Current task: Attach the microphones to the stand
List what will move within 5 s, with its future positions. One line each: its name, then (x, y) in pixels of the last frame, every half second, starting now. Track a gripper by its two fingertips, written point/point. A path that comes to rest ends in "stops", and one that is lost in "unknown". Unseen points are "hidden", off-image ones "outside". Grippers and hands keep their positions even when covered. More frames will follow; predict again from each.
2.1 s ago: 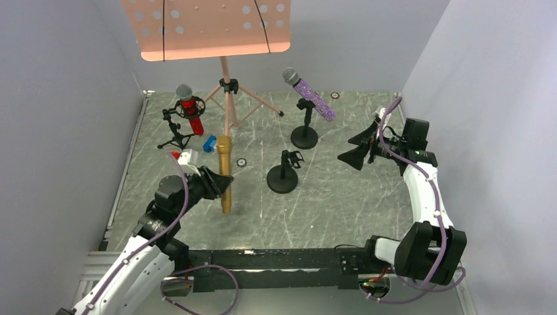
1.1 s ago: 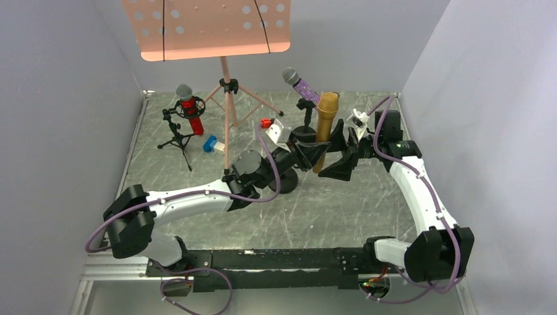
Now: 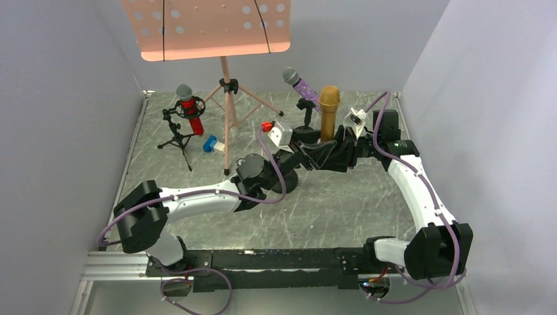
gold microphone: (328, 124) (322, 127) (316, 132) (309, 137) (266, 142) (247, 145) (257, 137) (269, 127) (278, 126) stops
robot's left gripper: (325, 131)/(336, 141) (306, 112)/(321, 129) (320, 124)/(327, 137) (322, 127)/(325, 133) (276, 131)/(281, 140) (248, 138)/(256, 146) (261, 130)/(269, 137) (276, 115)/(283, 122) (282, 117)/(289, 124) stops
robot's right gripper: (316, 165)/(314, 159) (311, 167)/(311, 160) (309, 170)/(309, 164) (308, 172)/(308, 166) (315, 174)/(317, 151) (303, 163)/(303, 162) (300, 161)/(300, 161) (299, 160)/(299, 160) (298, 164)/(299, 161) stops

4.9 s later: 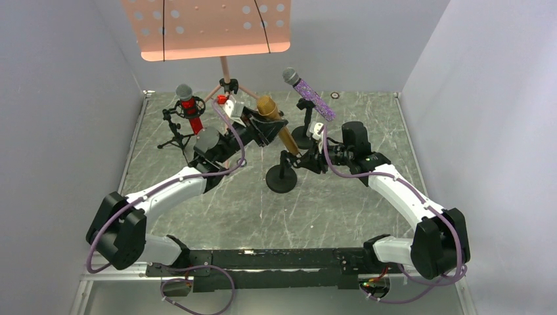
gold microphone: (278, 124) (279, 127) (281, 127) (282, 127) (284, 132) (285, 138) (288, 146) (292, 153) stops
robot's left gripper: (281, 115)/(287, 120) (283, 119)/(288, 124) (286, 119)/(291, 124) (288, 120)/(292, 125) (288, 123)/(293, 128) (287, 130)/(291, 135) (293, 139)/(297, 145) (296, 147)/(300, 153) (289, 147)/(301, 159) (277, 156)/(289, 171) (224, 144)/(245, 159)
robot's right gripper: (297, 165)/(299, 159) (297, 166)/(299, 159) (297, 166)/(299, 160) (297, 166)/(299, 159) (296, 169)/(299, 159) (302, 179)/(305, 162) (311, 173)/(316, 155) (311, 173)/(316, 154) (312, 173)/(317, 153) (311, 180)/(315, 158) (302, 177)/(305, 153)

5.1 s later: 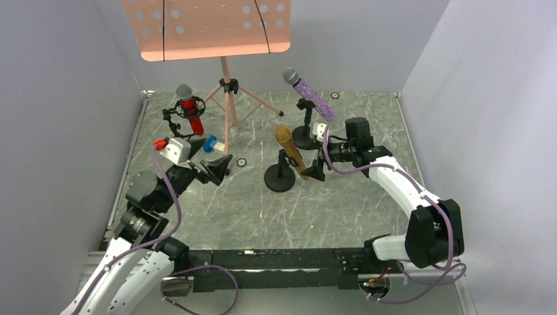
gold microphone: (292, 151) (292, 151) (292, 151) (322, 147) (360, 124) (370, 104) (375, 104) stops
black round-base microphone stand: (281, 171) (281, 171) (281, 171) (309, 168) (353, 145) (359, 123) stops
robot's left gripper: (207, 139)/(232, 154) (196, 162)/(222, 175) (196, 162)/(221, 175) (194, 161)/(220, 175) (194, 161)/(220, 175) (194, 161)/(219, 175) (194, 162)/(220, 175) (172, 151)/(196, 149) (154, 136)/(182, 135) (153, 137)/(181, 135) (156, 141)/(186, 142)
robot's right gripper: (300, 173)/(304, 149) (288, 168)/(291, 146) (287, 162)/(289, 152) (317, 155)/(321, 146) (358, 126)/(365, 121) (357, 104)/(364, 99) (363, 106)/(380, 94) (386, 116)/(411, 108) (404, 120)/(431, 128) (412, 122)/(441, 133) (413, 123)/(442, 133)

